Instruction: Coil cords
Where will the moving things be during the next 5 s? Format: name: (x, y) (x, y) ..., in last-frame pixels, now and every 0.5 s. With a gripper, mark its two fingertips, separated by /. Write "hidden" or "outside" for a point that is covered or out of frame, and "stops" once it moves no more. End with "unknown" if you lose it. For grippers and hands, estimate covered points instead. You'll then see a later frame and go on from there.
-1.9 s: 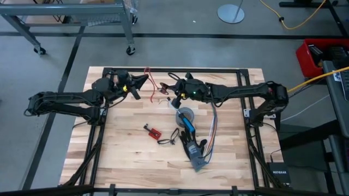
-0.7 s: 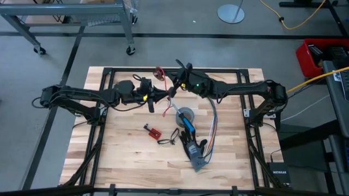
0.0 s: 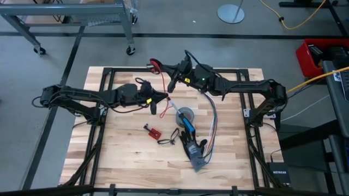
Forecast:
spool of red wire: (155, 68) (163, 71) (171, 84) (178, 88) (175, 89) (168, 87) (162, 83) (157, 79) (153, 76) (154, 74) (154, 72)
robot's left gripper: (168, 96)/(168, 96) (164, 96)/(164, 96) (162, 90)/(162, 90) (162, 89)/(162, 89) (162, 87)/(162, 87) (164, 85)/(164, 85) (165, 87)/(165, 87) (165, 86)/(165, 86) (165, 90)/(165, 90) (164, 90)/(165, 92) (162, 92)/(164, 94)
robot's right gripper: (162, 65)/(162, 65) (172, 67)/(172, 67) (177, 82)/(177, 82) (185, 85)/(185, 85) (182, 87)/(182, 87) (173, 85)/(173, 85) (168, 76)/(168, 76) (160, 76)/(160, 76) (159, 73)/(159, 73) (160, 71)/(160, 71) (163, 69)/(163, 69)

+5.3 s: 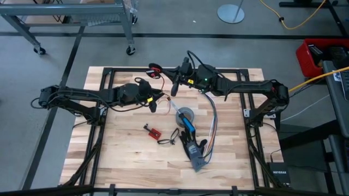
spool of red wire: (154, 71) (154, 70) (154, 70) (154, 69) (155, 71) (164, 80) (168, 90) (171, 91) (168, 90) (161, 86) (158, 83)
robot's left gripper: (162, 91)/(164, 94) (163, 91)/(164, 93) (164, 88)/(165, 91) (164, 90)/(166, 92) (164, 91)/(164, 91) (160, 94)/(160, 94) (158, 89)/(158, 89) (157, 88)/(157, 88) (159, 89)/(159, 89) (160, 90)/(160, 90) (161, 91)/(161, 91)
robot's right gripper: (162, 70)/(162, 70) (161, 68)/(161, 68) (161, 68)/(161, 68) (161, 67)/(161, 67) (162, 67)/(162, 67) (171, 77)/(171, 77) (174, 89)/(174, 89) (178, 87)/(178, 87) (175, 88)/(175, 88) (168, 85)/(168, 85) (162, 83)/(162, 83)

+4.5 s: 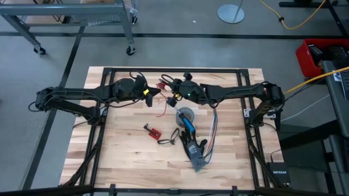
spool of red wire: (161, 86) (158, 83) (154, 80) (151, 73) (154, 69) (155, 68) (154, 69) (157, 77) (162, 86) (167, 91) (167, 90)
robot's right gripper: (168, 85)/(168, 85) (162, 83)/(162, 83) (159, 77)/(159, 77) (158, 73)/(158, 73) (161, 69)/(161, 69) (161, 67)/(161, 67) (162, 67)/(162, 67) (163, 79)/(163, 79) (169, 89)/(169, 89) (173, 91)/(173, 91) (176, 88)/(176, 88)

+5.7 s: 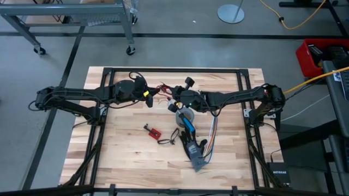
robot's left gripper: (159, 90)/(159, 90) (159, 90)/(160, 90) (159, 90)/(159, 90) (160, 90)/(161, 91) (160, 91)/(161, 93) (161, 98)/(162, 100) (159, 102)/(160, 104) (152, 99)/(153, 101) (149, 99)/(150, 101) (149, 100)/(149, 100) (151, 98)/(151, 98)

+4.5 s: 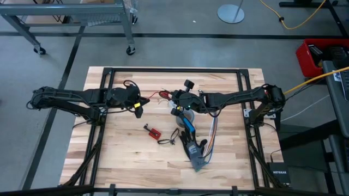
spool of red wire: (164, 95) (161, 93) (160, 92) (157, 87) (157, 84) (157, 85) (156, 87) (157, 89) (159, 91) (162, 92) (164, 95)
robot's left gripper: (149, 100)/(149, 100) (151, 98)/(151, 98) (161, 98)/(161, 98) (163, 98)/(163, 98) (166, 98)/(166, 98) (163, 95)/(163, 95) (163, 95)/(163, 95) (161, 96)/(161, 96) (161, 95)/(162, 96) (161, 95)/(161, 97) (160, 98)/(160, 98)
robot's right gripper: (172, 93)/(172, 93) (169, 92)/(169, 92) (166, 92)/(166, 92) (165, 86)/(165, 86) (164, 82)/(164, 82) (164, 84)/(164, 84) (163, 86)/(163, 86) (166, 90)/(166, 90) (167, 92)/(167, 92) (169, 92)/(169, 92) (171, 97)/(171, 97)

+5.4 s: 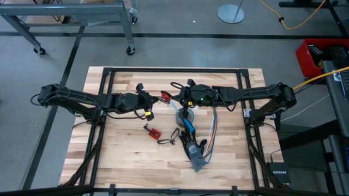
spool of red wire: (165, 97) (166, 100) (166, 102) (171, 105) (157, 111) (156, 107) stops
robot's left gripper: (160, 97)/(160, 98) (159, 100)/(159, 101) (160, 103)/(160, 103) (160, 108)/(160, 109) (158, 109)/(158, 110) (158, 109)/(158, 110) (149, 104)/(151, 107) (152, 105)/(155, 106) (152, 106)/(154, 107) (152, 102)/(154, 102) (153, 102)/(156, 103)
robot's right gripper: (172, 99)/(172, 99) (172, 99)/(172, 99) (174, 103)/(174, 103) (178, 107)/(178, 107) stops

